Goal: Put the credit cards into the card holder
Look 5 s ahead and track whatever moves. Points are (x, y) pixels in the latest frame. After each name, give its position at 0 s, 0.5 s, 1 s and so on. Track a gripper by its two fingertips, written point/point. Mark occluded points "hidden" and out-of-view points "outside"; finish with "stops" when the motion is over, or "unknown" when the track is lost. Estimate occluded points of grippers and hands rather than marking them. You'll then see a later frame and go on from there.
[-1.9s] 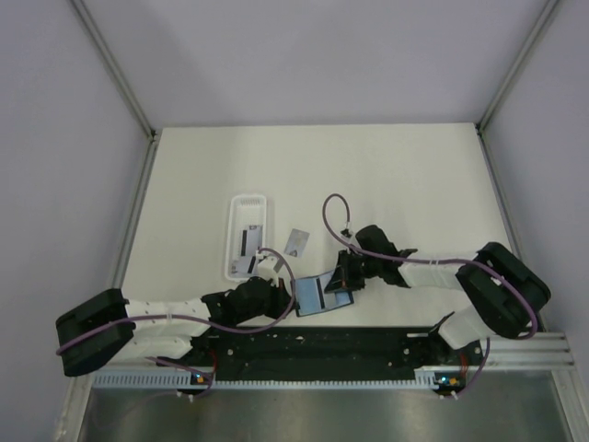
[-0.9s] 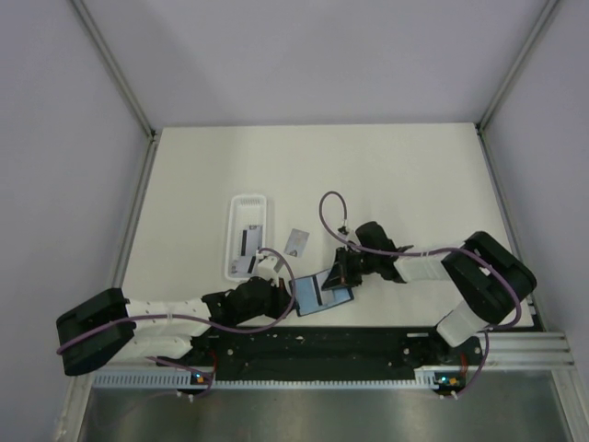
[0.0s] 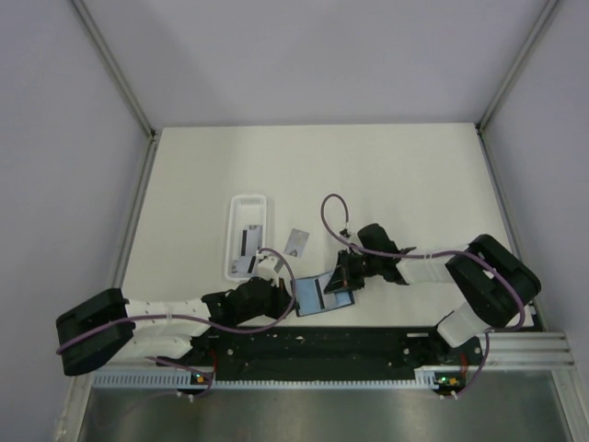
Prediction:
grey card with black stripe: (329, 292) (328, 295) (326, 296) (324, 297) (323, 297) (322, 297) (317, 296) (309, 297) (307, 296) stops
robot's right gripper: (326, 292)/(326, 292) (325, 294)/(325, 294) (322, 294)/(322, 294) (320, 296)/(321, 296) (317, 292)/(326, 294) (327, 294)/(334, 294) (322, 298)/(325, 298) (316, 302)/(317, 302) (314, 294)/(321, 293) (333, 280)/(343, 278) (353, 284)/(364, 284)

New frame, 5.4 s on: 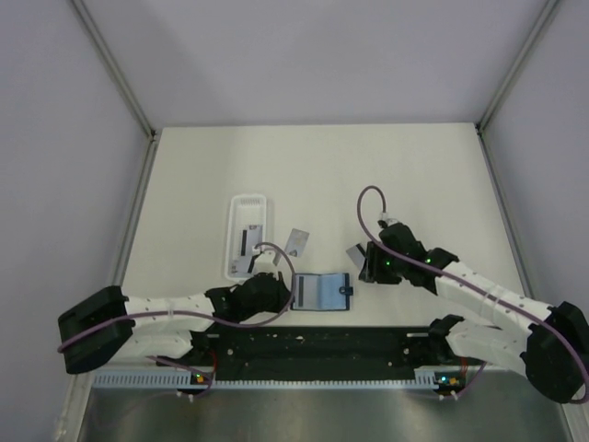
grey card with black stripe: (361, 258) (361, 258) (361, 259) (360, 268) (358, 281) (351, 304) (349, 308) (349, 308) (349, 308) (349, 312) (351, 318)
robot's left gripper: (293, 296)/(293, 296) (288, 287)/(291, 287) (289, 290)/(291, 290) (289, 290)/(291, 291) (289, 291)/(291, 291) (292, 290)/(294, 291) (304, 295)/(305, 295) stops
robot's right gripper: (361, 277)/(372, 277) (358, 247)/(369, 247) (353, 239)/(362, 238) (354, 250)/(364, 249) (355, 270)/(364, 270) (350, 300)/(360, 300) (362, 316)/(372, 317) (373, 286)/(373, 286) (354, 289)/(354, 289) (346, 293)/(346, 293) (357, 295)/(359, 295)

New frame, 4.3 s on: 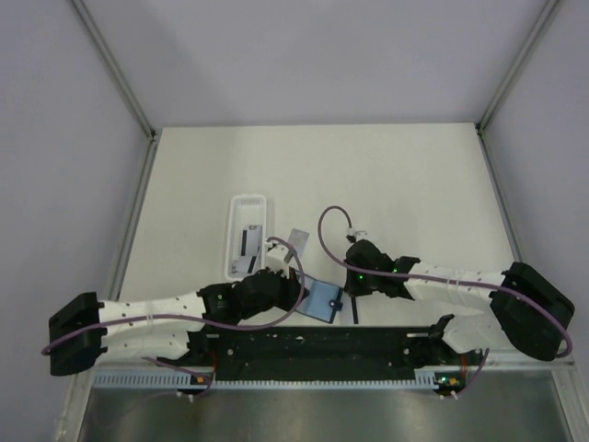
grey card with black stripe: (349, 308) (351, 318) (351, 318) (351, 317) (355, 313) (361, 305) (367, 296) (360, 280) (337, 286) stops
robot's left gripper: (307, 291)/(308, 291) (307, 291)/(307, 292) (316, 298)/(318, 298) (333, 304)/(335, 305) (338, 307)/(339, 308) (341, 308)/(342, 308) (333, 306)/(337, 308) (324, 283)/(339, 293) (322, 282)/(328, 299) (329, 293)/(329, 293) (331, 295)/(331, 295)
robot's right gripper: (346, 289)/(346, 289) (350, 299)/(350, 299) (360, 304)/(366, 304) (363, 327)/(372, 329) (351, 326)/(363, 330) (357, 329)/(358, 329) (366, 318)/(366, 318) (368, 297)/(368, 297) (345, 300)/(345, 300) (343, 305)/(343, 305) (345, 294)/(346, 289)

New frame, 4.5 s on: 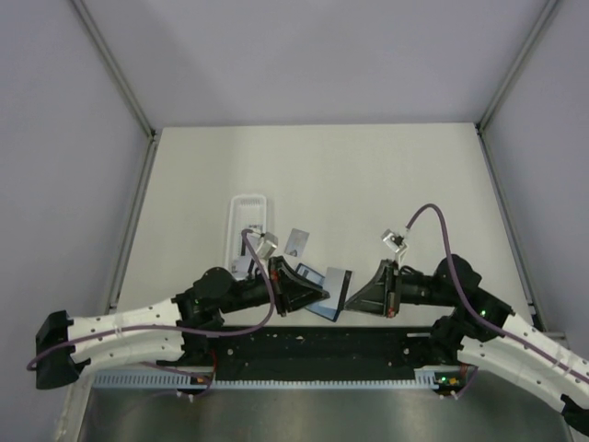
grey card with black stripe: (336, 288) (336, 286) (336, 284) (336, 282) (344, 286) (352, 290) (353, 291) (351, 290) (349, 290) (341, 290) (339, 291)
robot's left gripper: (329, 294)/(329, 294) (331, 295)/(331, 295) (327, 289)/(327, 289) (328, 288)/(328, 288) (301, 265)/(314, 274) (282, 278)/(302, 285) (281, 278)/(302, 285) (293, 285)/(300, 288) (301, 285)/(301, 285) (298, 288)/(298, 288) (295, 287)/(295, 287)
robot's right gripper: (343, 305)/(343, 305) (345, 292)/(346, 288) (341, 283)/(342, 280) (337, 280)/(337, 280) (344, 272)/(344, 272) (354, 288)/(354, 288) (356, 290)/(356, 290) (357, 290)/(357, 290) (353, 290)/(353, 290) (333, 282)/(333, 282) (338, 288)/(338, 288)

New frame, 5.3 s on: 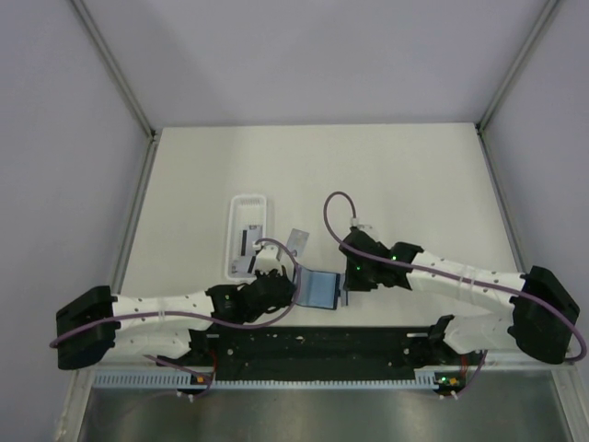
robot's left gripper: (294, 286)/(294, 286) (295, 287)/(295, 287) (294, 287)/(294, 287) (291, 287)/(295, 287) (276, 268)/(295, 269) (317, 280)/(317, 280) (326, 284)/(326, 284) (326, 293)/(326, 293) (320, 292)/(320, 292) (311, 290)/(311, 290) (306, 291)/(306, 291)

